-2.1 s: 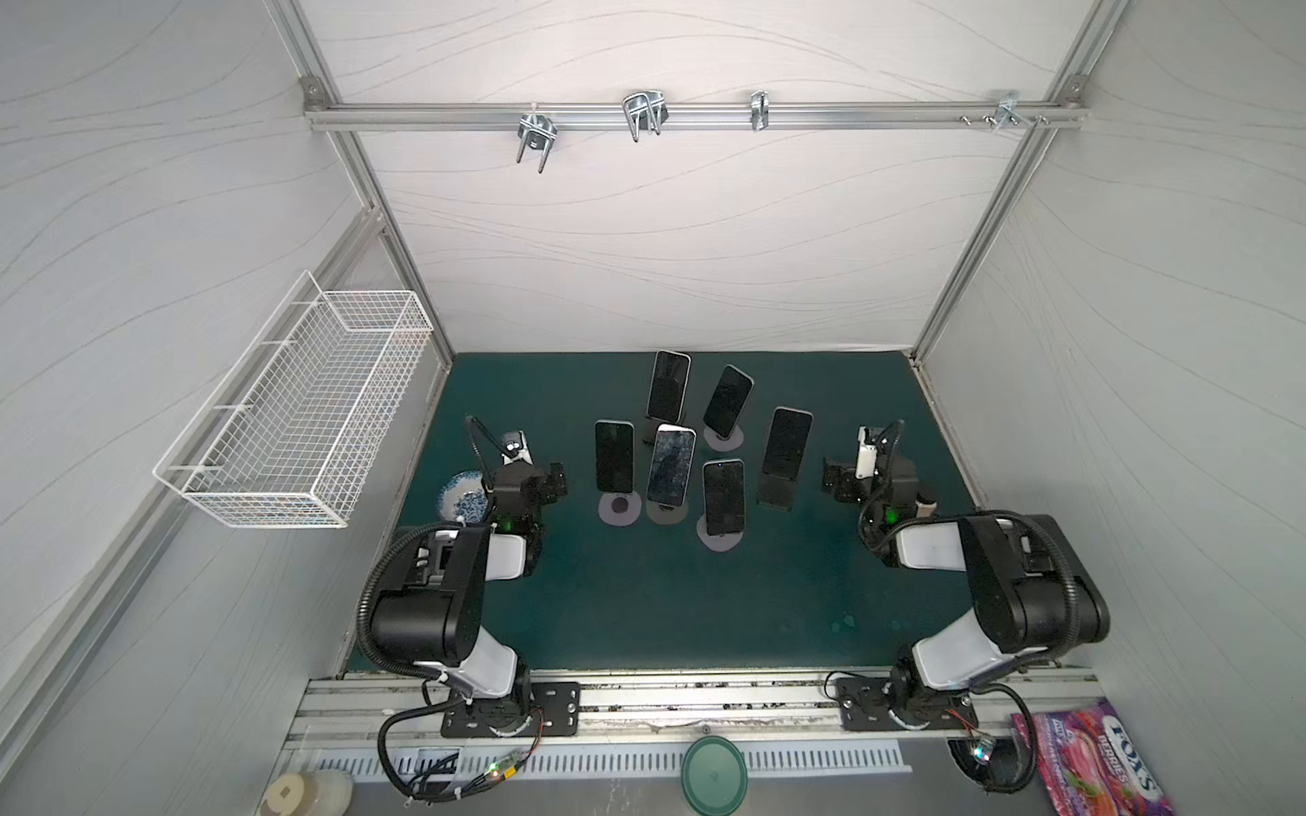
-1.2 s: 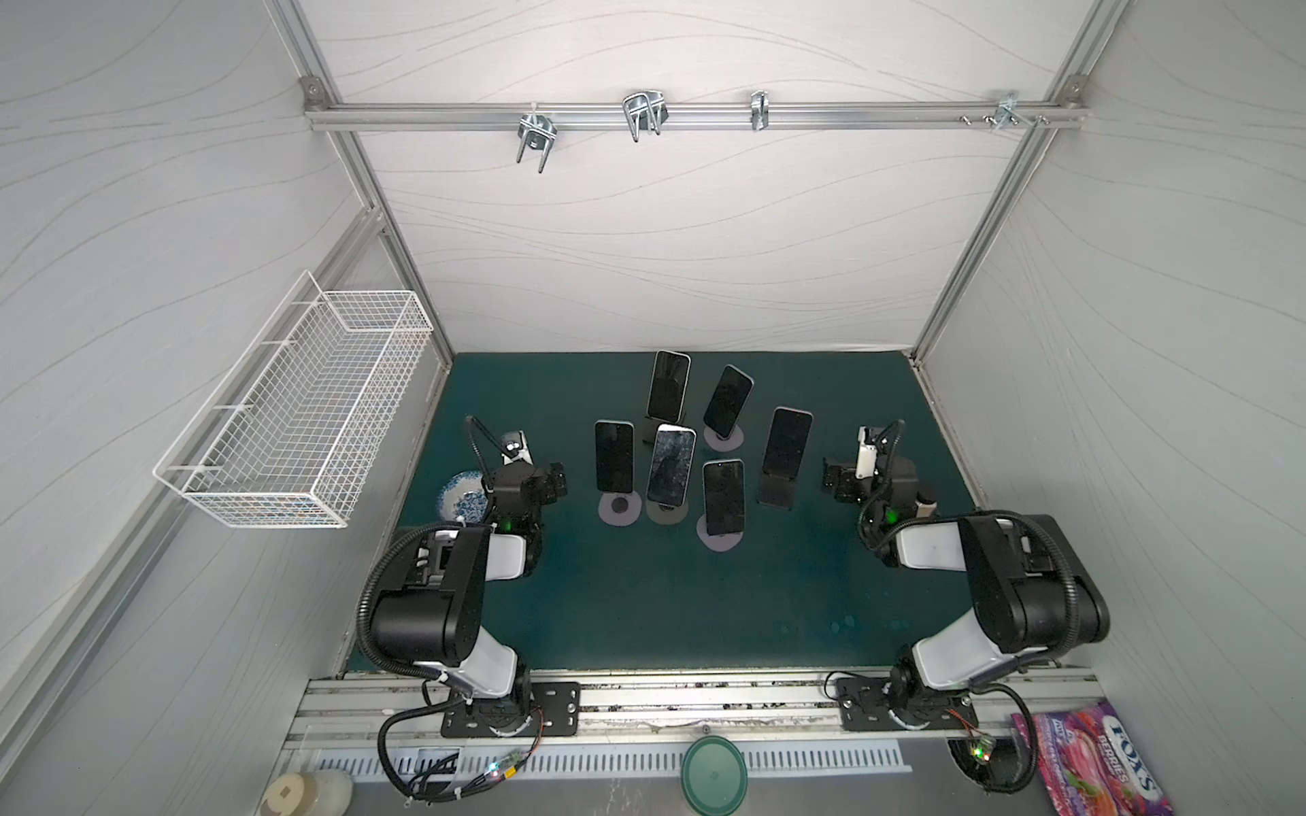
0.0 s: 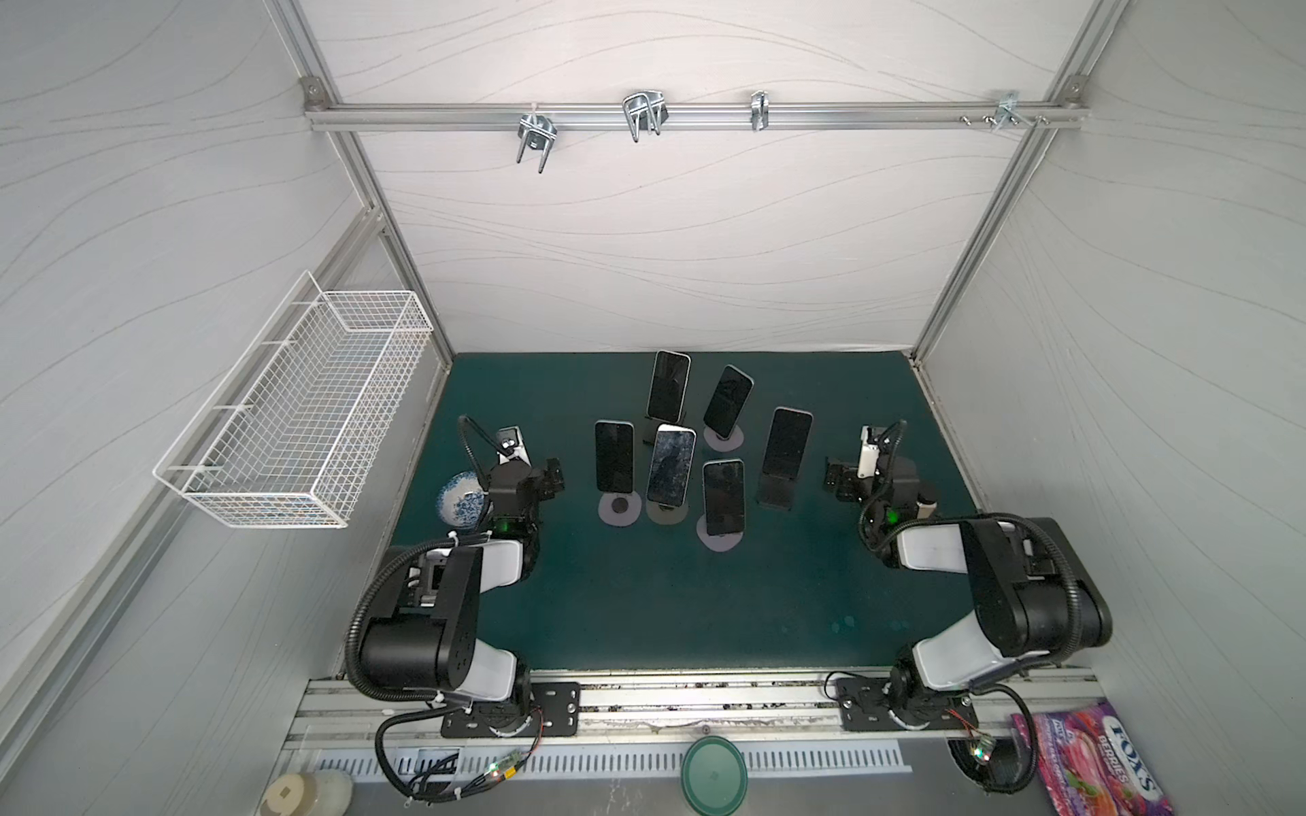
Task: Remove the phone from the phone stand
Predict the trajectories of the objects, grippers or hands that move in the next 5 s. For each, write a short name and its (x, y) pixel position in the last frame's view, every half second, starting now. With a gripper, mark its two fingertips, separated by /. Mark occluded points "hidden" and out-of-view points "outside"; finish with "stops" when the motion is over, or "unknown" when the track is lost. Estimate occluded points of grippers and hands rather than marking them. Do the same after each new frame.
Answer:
left gripper: (520, 459)/(553, 459) (504, 436)/(541, 436) (491, 409)/(532, 409) (494, 374)/(539, 374) (543, 387)/(580, 392) (591, 415)/(620, 424) (611, 463)/(634, 474) (613, 474)/(624, 488) (602, 496)/(612, 509) (593, 517)/(603, 530) (588, 529)/(598, 541)
right gripper: (826, 459)/(857, 459) (834, 445)/(866, 445) (843, 432)/(875, 432) (856, 416)/(892, 414) (851, 427)/(881, 421) (839, 443)/(862, 432) (805, 457)/(825, 443) (764, 480)/(781, 467) (744, 488)/(757, 473) (725, 493)/(733, 474) (712, 496)/(718, 474)

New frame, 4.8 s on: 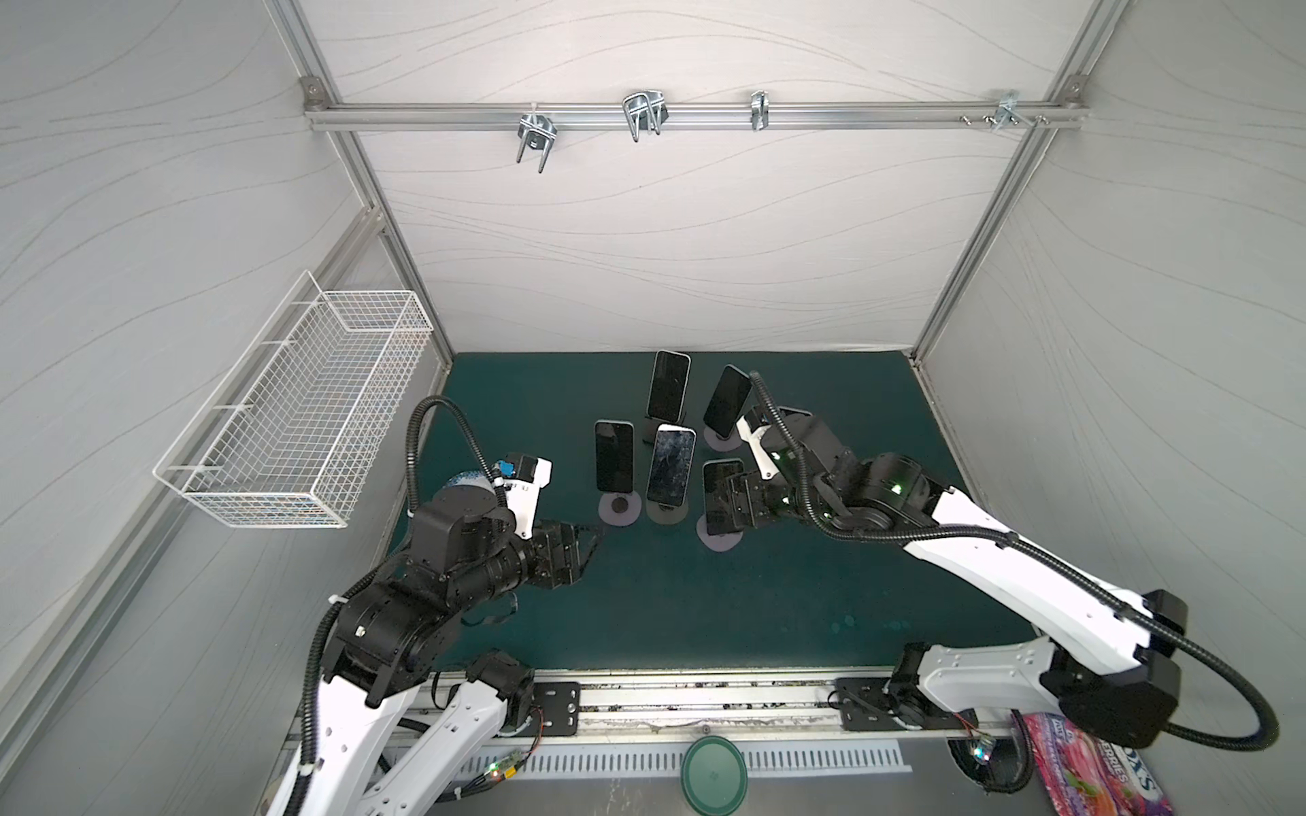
left gripper: (588, 528)/(598, 541) (589, 529)/(599, 542) (591, 530)/(601, 543) (599, 532)/(610, 545) (604, 531)/(614, 543) (606, 530)/(616, 543) (610, 528)/(620, 541) (612, 528)/(622, 541) stops
right gripper: (714, 496)/(720, 475) (710, 496)/(715, 473) (706, 496)/(709, 471) (702, 494)/(704, 467) (696, 494)/(698, 467) stops

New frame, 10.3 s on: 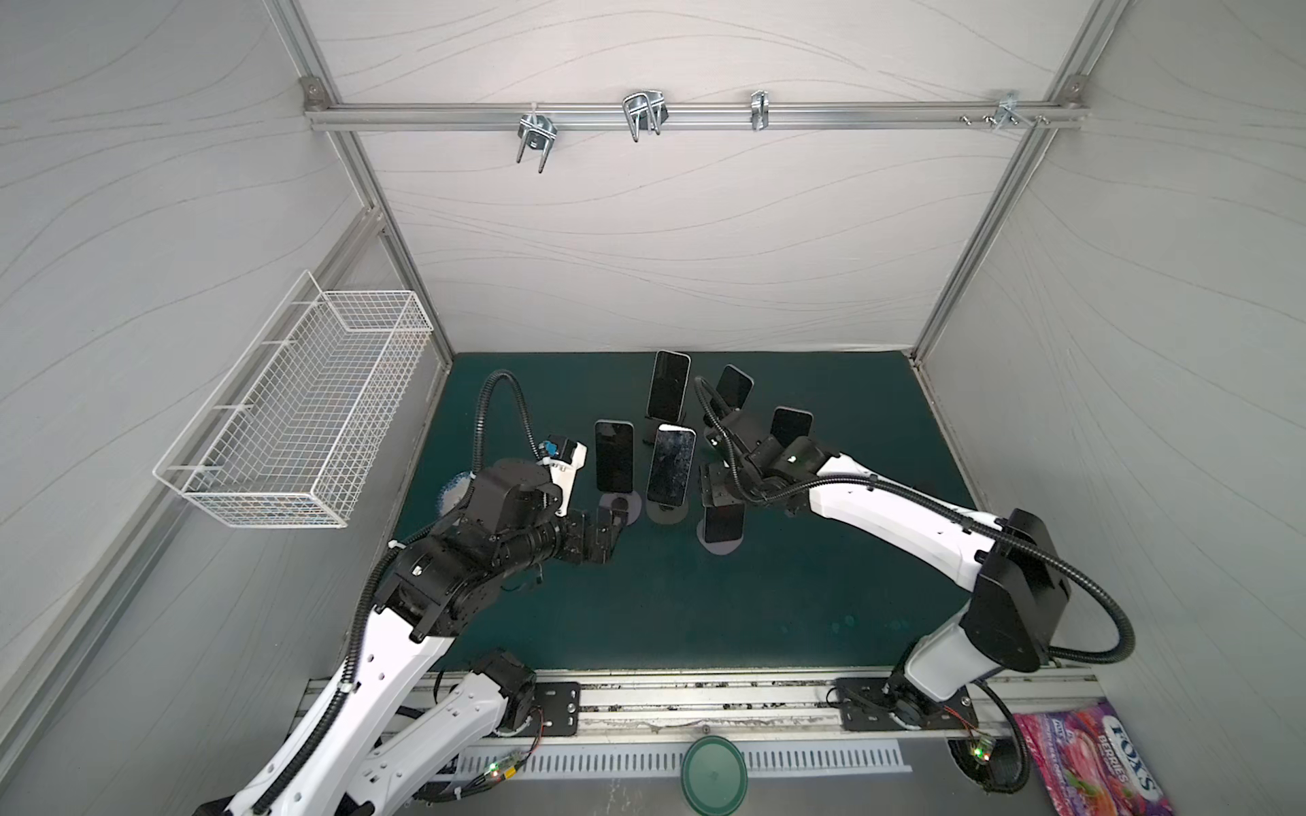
black smartphone: (722, 504) (730, 502) (742, 505) (760, 517) (805, 541) (833, 552) (839, 553) (843, 555) (845, 553) (861, 550) (867, 549)
left gripper: (616, 506)/(626, 520) (625, 493)/(637, 508) (630, 486)/(642, 502) (625, 490)/(635, 506) (638, 491)/(648, 507) (667, 500)/(677, 518) (683, 503)/(693, 523) stops
right gripper: (702, 490)/(702, 475) (707, 484)/(709, 470) (719, 482)/(721, 468) (738, 492)/(743, 478) (784, 510)/(792, 501) (810, 520)/(822, 513) (818, 522)/(830, 517) (823, 524)/(835, 520) (824, 524)/(837, 520) (839, 521)/(853, 517) (841, 520)/(861, 515)

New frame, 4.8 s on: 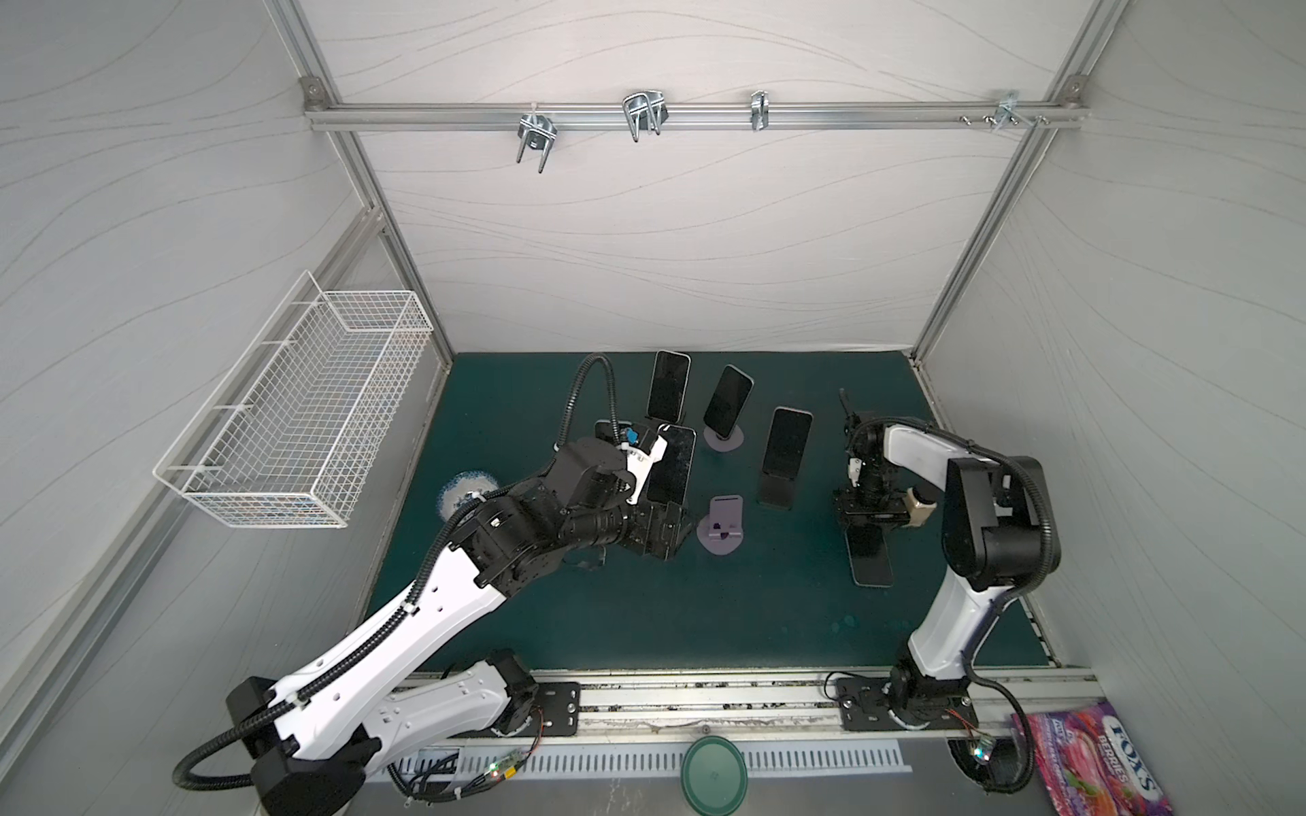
left gripper: (682, 508)/(690, 528) (682, 508)/(690, 528) (677, 496)/(685, 516) (675, 496)/(684, 516) (672, 497)/(681, 516) (657, 505)/(670, 518) (642, 513)/(659, 520) (614, 525)/(636, 529) stops
right gripper: (843, 520)/(859, 516) (839, 520)/(863, 514) (835, 497)/(856, 483) (838, 485)/(852, 466) (811, 492)/(815, 463) (767, 502)/(769, 471) (723, 512)/(723, 480) (709, 516)/(709, 483) (705, 521)/(703, 488) stops

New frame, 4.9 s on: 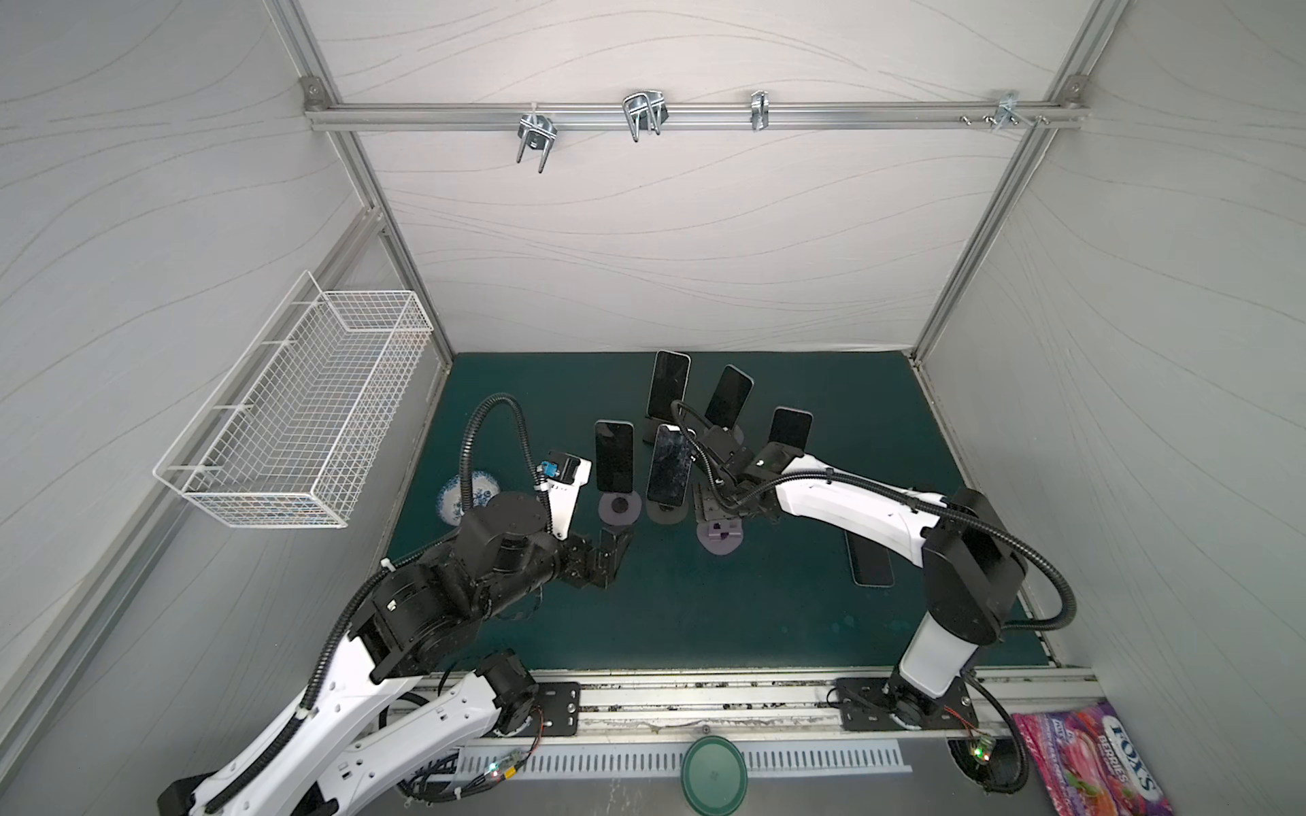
purple phone stand: (720, 524) (720, 524) (720, 524) (721, 525) (722, 527) (720, 528) (720, 524) (723, 521) (730, 515) (739, 507) (747, 503)
left gripper: (608, 530)/(629, 534) (608, 530)/(631, 534) (608, 530)/(631, 534) (608, 530)/(631, 535) (613, 530)/(634, 536) (623, 526)/(641, 534) (624, 524)/(642, 530) (625, 521)/(644, 528) (635, 516)/(654, 523) (650, 507)/(668, 515) (653, 504)/(671, 512)
right gripper: (700, 516)/(698, 486) (700, 514)/(700, 488) (705, 516)/(705, 496) (709, 514)/(709, 501) (712, 517)/(712, 504) (710, 517)/(710, 505) (710, 514)/(710, 502) (713, 510)/(713, 497) (720, 501)/(720, 489) (729, 492)/(729, 480) (737, 488)/(737, 476)

